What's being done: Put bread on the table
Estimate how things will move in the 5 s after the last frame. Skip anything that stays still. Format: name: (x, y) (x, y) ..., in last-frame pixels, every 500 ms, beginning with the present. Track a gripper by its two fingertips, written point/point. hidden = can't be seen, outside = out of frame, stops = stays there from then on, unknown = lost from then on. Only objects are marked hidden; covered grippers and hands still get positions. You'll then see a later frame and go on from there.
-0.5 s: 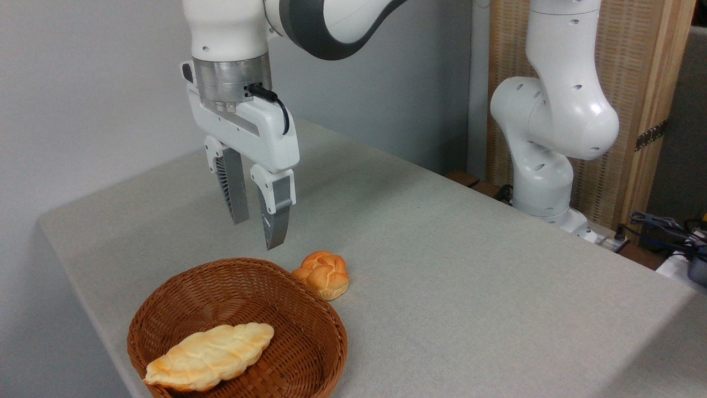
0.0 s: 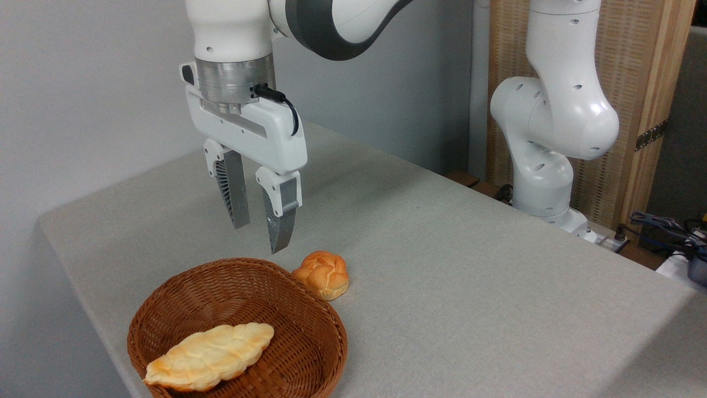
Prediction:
long braided bread: (209, 356) (209, 356) (209, 357) (208, 357) (203, 357) (201, 348) (206, 324) (211, 301) (231, 281) (274, 266) (316, 252)
robot gripper: (242, 226)/(277, 251) (229, 260)/(265, 289) (216, 295)/(254, 327) (205, 328)/(243, 363) (203, 348)/(237, 385) (201, 339)/(232, 375) (208, 318)/(233, 346) (216, 296)/(235, 316) (236, 277)/(252, 292) (278, 261)/(294, 277) (319, 245)/(336, 261)

